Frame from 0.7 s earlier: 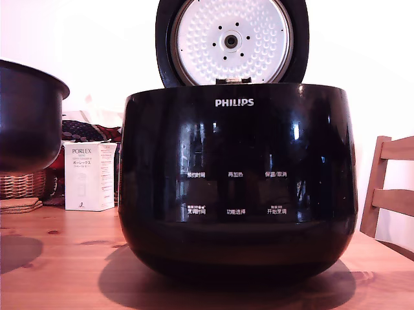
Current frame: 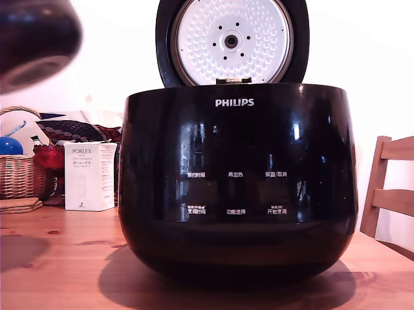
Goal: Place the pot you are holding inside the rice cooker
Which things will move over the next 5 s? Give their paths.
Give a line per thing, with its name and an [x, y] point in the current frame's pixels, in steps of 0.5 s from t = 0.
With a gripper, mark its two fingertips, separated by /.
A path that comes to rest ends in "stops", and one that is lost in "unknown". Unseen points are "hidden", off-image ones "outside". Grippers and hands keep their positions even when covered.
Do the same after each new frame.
dark metal inner pot: [21, 34] [63, 37] [105, 41] [164, 41] [209, 58] [215, 78] [204, 93] [210, 105] [228, 110] [237, 108] [235, 103]
black Philips rice cooker: [237, 151] [237, 151] [237, 151] [237, 151] [235, 151] [225, 151] [210, 151] [212, 151] [227, 149] [234, 149] [239, 150]
black robot gripper: outside outside outside outside outside [263, 40]/[256, 37] [244, 67]/[236, 63] [228, 88]/[224, 83] [219, 93]/[221, 87] [231, 92]/[229, 86] [246, 85]/[241, 79]

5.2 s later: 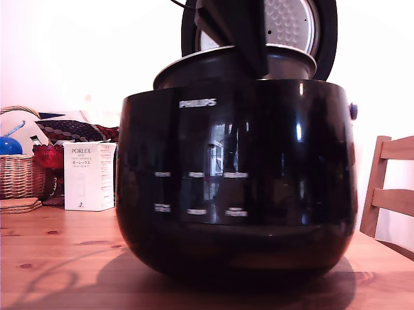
dark metal inner pot: [237, 99] [240, 102] [242, 104] [242, 105] [242, 106] [243, 106] hidden hidden hidden hidden hidden
black robot gripper: [261, 79]/[253, 74] [247, 82]/[242, 77] [239, 83]/[235, 78] [238, 84]/[234, 78] [238, 84]/[233, 79] [239, 80]/[234, 74] [243, 70]/[238, 63] [245, 37]/[242, 30] [220, 20]/[218, 11] outside outside

